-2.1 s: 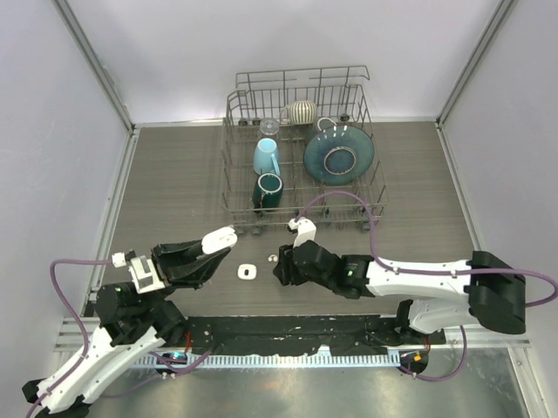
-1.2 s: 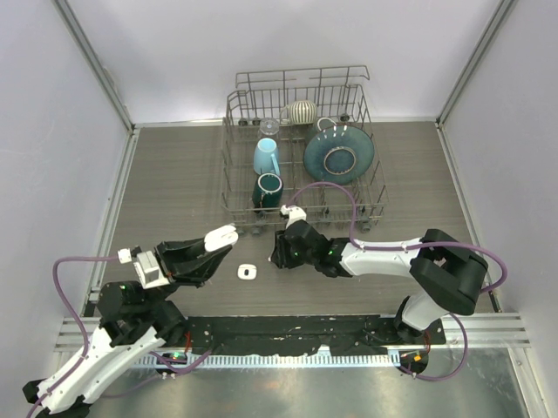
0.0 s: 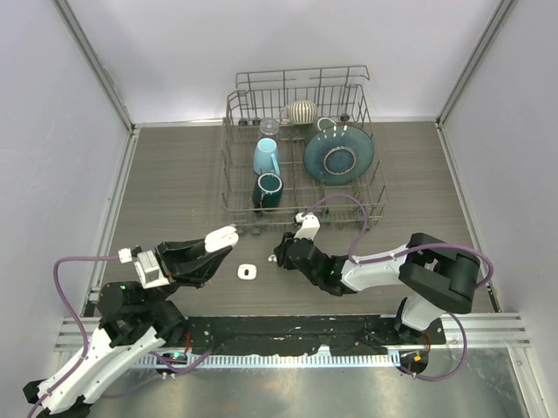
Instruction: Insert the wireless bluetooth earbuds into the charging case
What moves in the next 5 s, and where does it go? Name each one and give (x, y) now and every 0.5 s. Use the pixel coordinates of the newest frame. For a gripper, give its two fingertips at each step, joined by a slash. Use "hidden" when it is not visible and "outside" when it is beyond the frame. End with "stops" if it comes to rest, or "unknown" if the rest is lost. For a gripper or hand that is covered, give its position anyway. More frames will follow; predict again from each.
white oval charging case: (221, 239) (221, 239) (221, 240) (221, 241) (222, 241) (224, 241) (227, 239) (233, 238) (239, 239) stops
small white earbud: (272, 259) (272, 259) (272, 259) (271, 261) (270, 263) (271, 265) (272, 262) (265, 243) (253, 232) (244, 237) (235, 242)
robot's left gripper: (225, 236)/(230, 245) (225, 236)/(230, 245) (225, 237)/(230, 246) (225, 238)/(230, 247) (226, 239)/(231, 247) (227, 238)/(231, 247) (231, 237)/(235, 246) (237, 236)/(241, 245) (244, 239)/(248, 247) stops
robot's right gripper: (276, 250)/(284, 249) (275, 252)/(283, 251) (272, 254)/(279, 253) (271, 256)/(277, 256) (270, 260)/(276, 259) (273, 262)/(276, 261) (274, 262)/(277, 260) (275, 233)/(278, 231) (249, 234)/(252, 230) (237, 240)/(240, 236) (236, 239)/(239, 235)

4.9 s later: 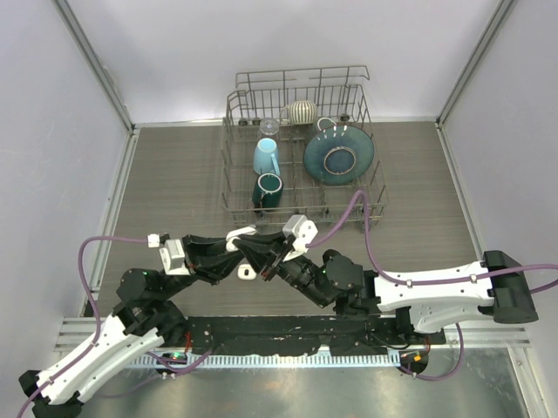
white oval charging case: (242, 239) (241, 238) (241, 239) (244, 242) (243, 242) (239, 240) (239, 239) (246, 242) (250, 245) stops
robot's left gripper: (246, 239)/(250, 248) (246, 238)/(249, 247) (246, 239)/(250, 248) (247, 241)/(251, 249) (246, 240)/(250, 249) (243, 238)/(247, 247) (243, 236)/(247, 246) (250, 240)/(254, 249) (256, 243)/(258, 253) stops
robot's right gripper: (235, 239)/(238, 235) (236, 238)/(239, 235) (237, 236)/(241, 233) (240, 245)/(244, 241) (236, 252)/(243, 245) (238, 259)/(247, 246) (264, 222)/(288, 209) (263, 184)/(288, 180) (250, 204)/(275, 199) (251, 225)/(273, 217) (256, 233)/(275, 222)

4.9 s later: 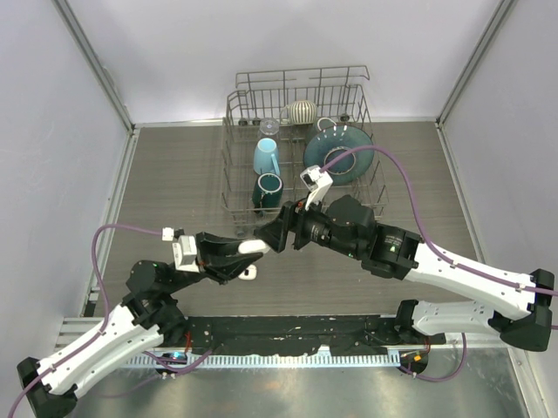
white oval charging case: (254, 247) (255, 243) (255, 246) (260, 245) (265, 243) (270, 251) (288, 270) (298, 276) stops
robot's left gripper: (258, 241)/(261, 250) (258, 238)/(261, 247) (259, 240)/(262, 249) (261, 228)/(265, 236) (274, 233)/(278, 237) (270, 248)/(274, 248) (290, 272)/(295, 271) (301, 275)/(306, 273) (298, 275)/(312, 270) (281, 266)/(306, 263) (247, 232)/(275, 229)
robot's right gripper: (256, 232)/(275, 222) (275, 219)/(293, 210) (256, 236)/(275, 226) (316, 222)/(337, 224) (329, 224)/(349, 228) (332, 224)/(353, 227) (339, 225)/(360, 228) (341, 226)/(362, 229) (342, 226)/(363, 229) (343, 225)/(364, 229) (359, 218)/(382, 223)

